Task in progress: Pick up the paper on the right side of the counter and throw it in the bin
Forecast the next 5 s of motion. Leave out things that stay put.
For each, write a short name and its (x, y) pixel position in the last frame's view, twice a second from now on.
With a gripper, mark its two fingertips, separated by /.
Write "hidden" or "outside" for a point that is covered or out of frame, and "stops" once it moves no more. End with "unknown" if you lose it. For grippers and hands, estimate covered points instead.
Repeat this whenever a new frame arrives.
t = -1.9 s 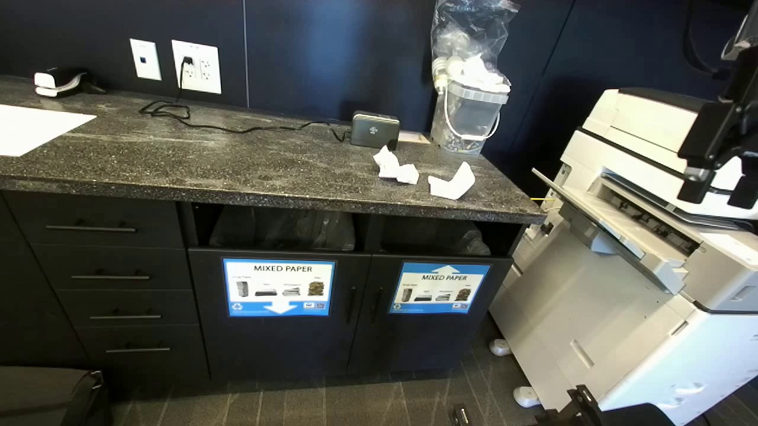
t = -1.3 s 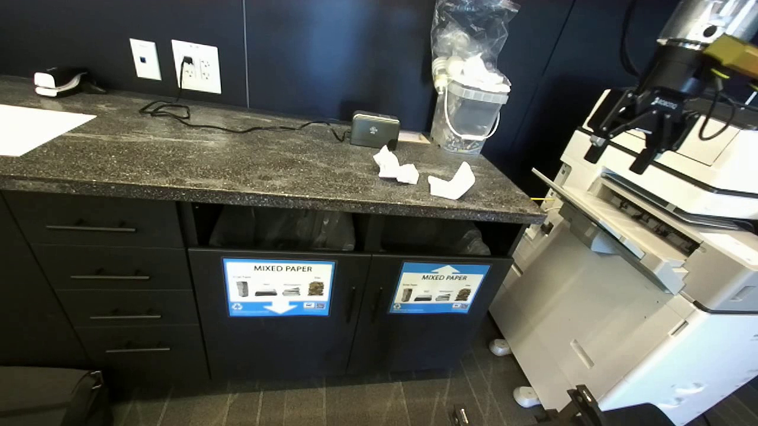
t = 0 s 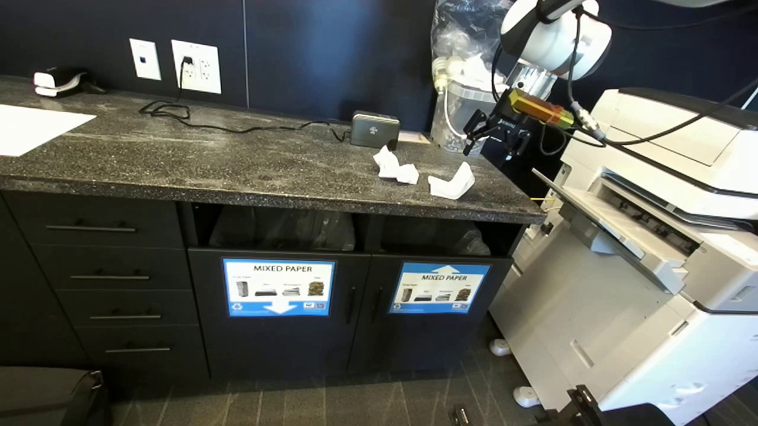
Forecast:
white crumpled paper: (452, 183) (452, 183) (452, 183) (452, 183) (452, 183) (452, 183) (453, 184) (458, 190) (469, 201) (473, 220) (465, 257)
gripper: (498, 165)/(468, 155) (479, 178)/(452, 168) (477, 183)/(451, 173) (478, 184)/(452, 173) (479, 184)/(453, 173) (470, 186)/(456, 180) (463, 184)/(462, 184) (466, 189)/(465, 189) (476, 201)/(475, 201) (482, 215)/(482, 215) (478, 253)/(478, 253)

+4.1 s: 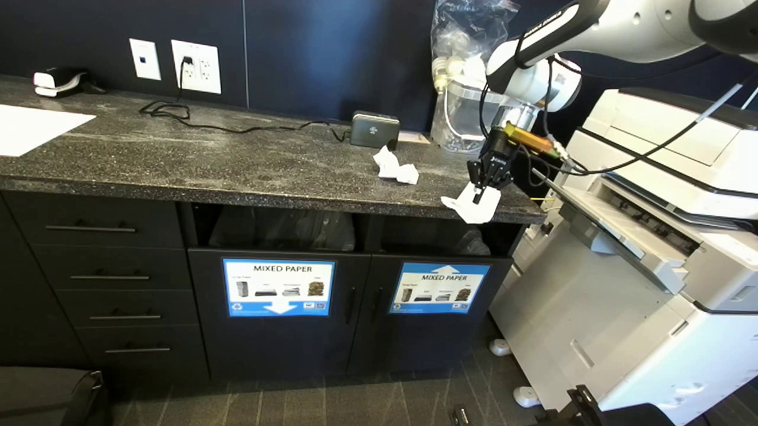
white crumpled paper: (473, 204) (472, 228) (462, 268) (456, 297) (465, 280) (467, 257) (454, 244) (438, 237) (432, 233) (431, 232) hidden
gripper: (479, 204)/(478, 204) (482, 223)/(482, 223) (475, 267)/(474, 267) (467, 291)/(466, 291) (476, 275)/(476, 275) (478, 257)/(478, 256) (463, 247)/(462, 246) (447, 236)/(446, 235) (436, 234)/(436, 234) (437, 234)/(437, 233) (439, 241)/(436, 230)

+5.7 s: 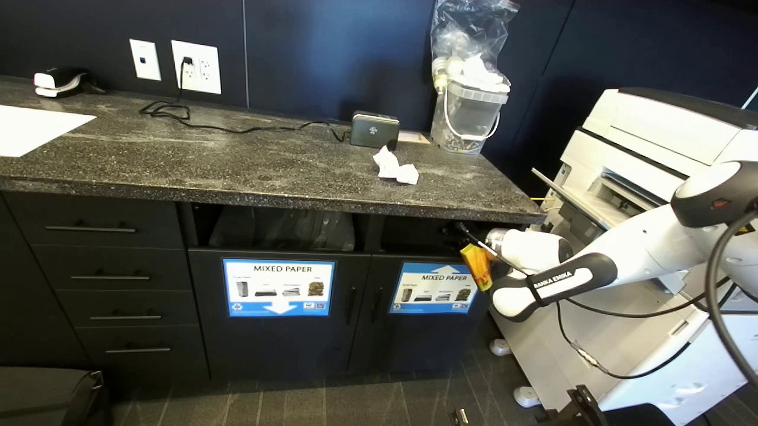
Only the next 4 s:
gripper: (444, 242)/(438, 231) (471, 245)/(461, 236) (494, 247)/(480, 242) (496, 264)/(480, 264) (530, 324)/(512, 331) (534, 324)/(514, 328) (565, 273)/(541, 277) (627, 218)/(599, 225) (654, 164)/(629, 168)

